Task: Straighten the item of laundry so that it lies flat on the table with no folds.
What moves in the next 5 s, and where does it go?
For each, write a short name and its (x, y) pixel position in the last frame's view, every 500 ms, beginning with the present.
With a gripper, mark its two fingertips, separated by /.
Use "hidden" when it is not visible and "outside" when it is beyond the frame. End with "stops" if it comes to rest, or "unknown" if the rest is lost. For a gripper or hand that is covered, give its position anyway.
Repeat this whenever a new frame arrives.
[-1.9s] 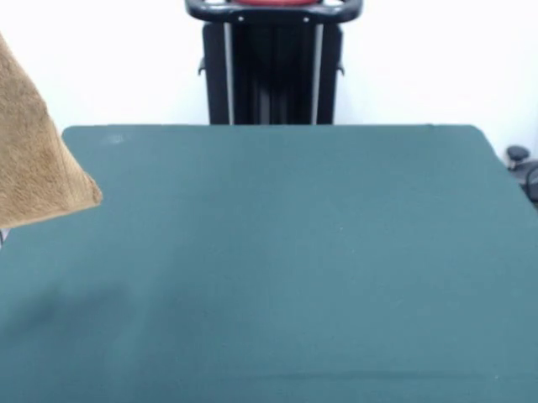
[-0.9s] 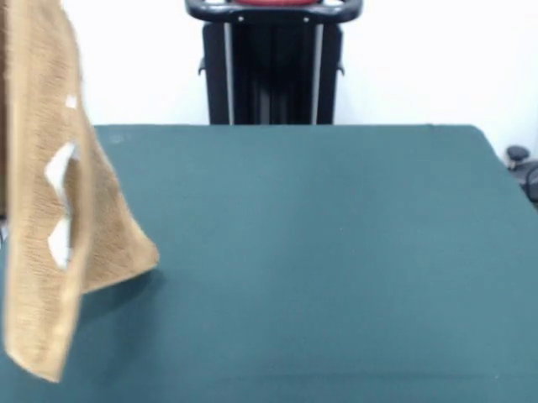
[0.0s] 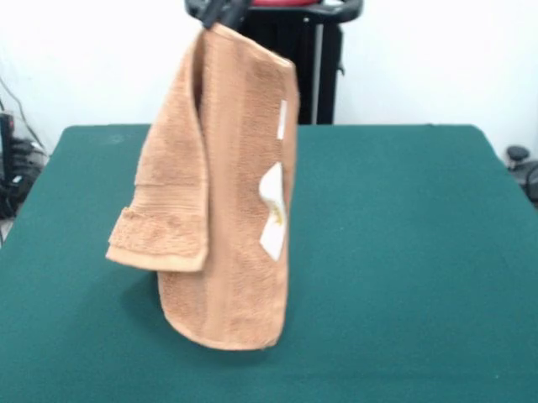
tan towel: (212, 201) (237, 217) (235, 223) (225, 222) (232, 221) (247, 223) (273, 225) (302, 226) (317, 227) (323, 232) (318, 238)
gripper: (222, 38)/(222, 38) (263, 68)/(263, 68) (273, 99)/(273, 99) (259, 97)/(259, 97) (270, 98)/(270, 98) (297, 101)/(297, 101) (341, 110)/(341, 110) (390, 125)/(390, 125) (421, 149)/(421, 149) (417, 164)/(417, 164) (402, 197)/(402, 197)

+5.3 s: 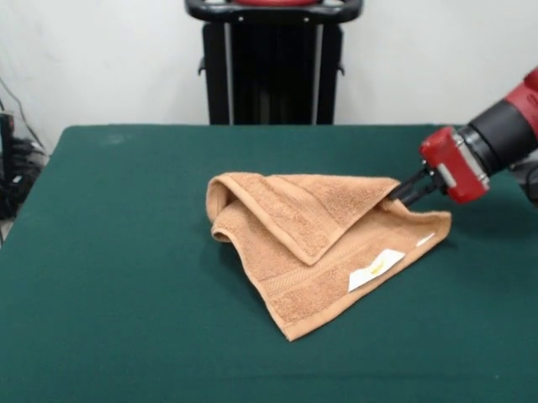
gripper: (392, 205)/(392, 205) (392, 209)/(388, 205) (383, 203)/(358, 179) (354, 204)/(327, 181) (276, 178)/(249, 154) (208, 154)/(183, 129) (207, 160)/(181, 134) (208, 176)/(183, 150) (208, 183)/(183, 157) (210, 204)/(184, 178) (223, 263)/(197, 248)

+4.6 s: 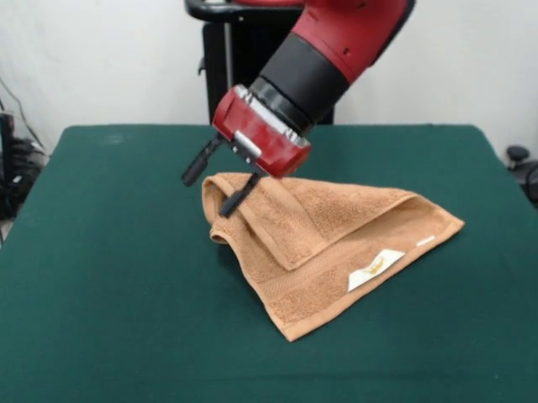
gripper: (215, 214)/(189, 189) (217, 264)/(191, 250) (185, 222)/(159, 220) (304, 159)/(262, 172) (429, 120)/(379, 145) (437, 151)/(392, 173) (394, 193)/(357, 211) (380, 205)/(347, 222) (382, 207)/(348, 225) (348, 207)/(316, 226) (320, 211)/(290, 231)

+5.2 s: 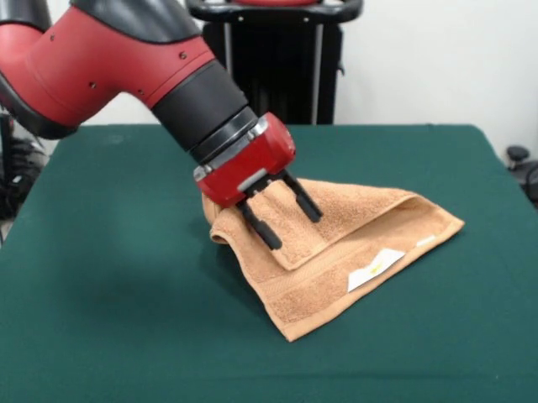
gripper: (315, 221)/(285, 241) (302, 249)/(272, 267) (299, 262)/(270, 279) (294, 265)/(266, 280) (294, 263)/(266, 279) (299, 243)/(272, 259) (290, 233)/(263, 248) (296, 236)/(269, 251) (299, 237)/(272, 252) stops

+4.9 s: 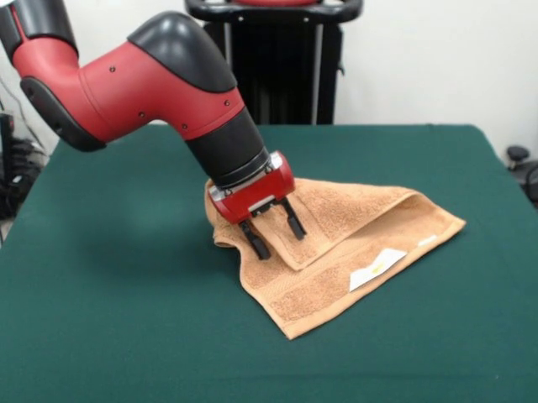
tan towel: (319, 240) (320, 240) (320, 239) (320, 238) (320, 238) (321, 238) (322, 236) (321, 229) (321, 223) (320, 226) (319, 229)
gripper: (300, 238)/(274, 253) (301, 237)/(274, 252) (306, 231)/(280, 246) (314, 226)/(288, 242) (317, 227)/(296, 241) (316, 234)/(316, 234) (323, 232)/(323, 232) (328, 181)/(328, 181) (320, 145)/(320, 145) (334, 155)/(334, 155) (321, 176)/(321, 176)

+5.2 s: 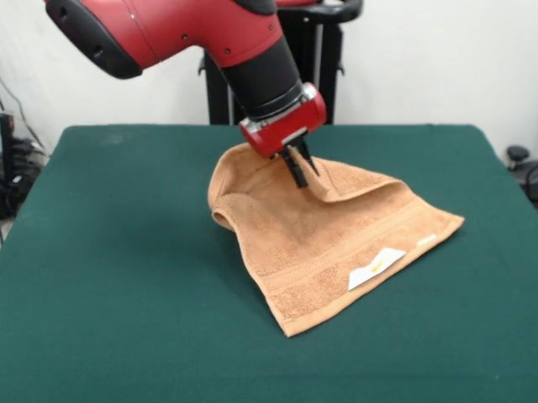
tan towel: (318, 231) (317, 226) (320, 220) (313, 217) (301, 215) (297, 211) (295, 206) (297, 201) (296, 198) (288, 195) (273, 189)
gripper: (312, 180)/(312, 180) (306, 167)/(306, 167) (314, 143)/(314, 143) (316, 139)/(316, 139) (304, 137)/(304, 137) (292, 135)/(292, 135) (297, 133)/(297, 133) (306, 133)/(306, 133) (308, 131)/(308, 131) (279, 131)/(279, 131) (253, 129)/(253, 129)

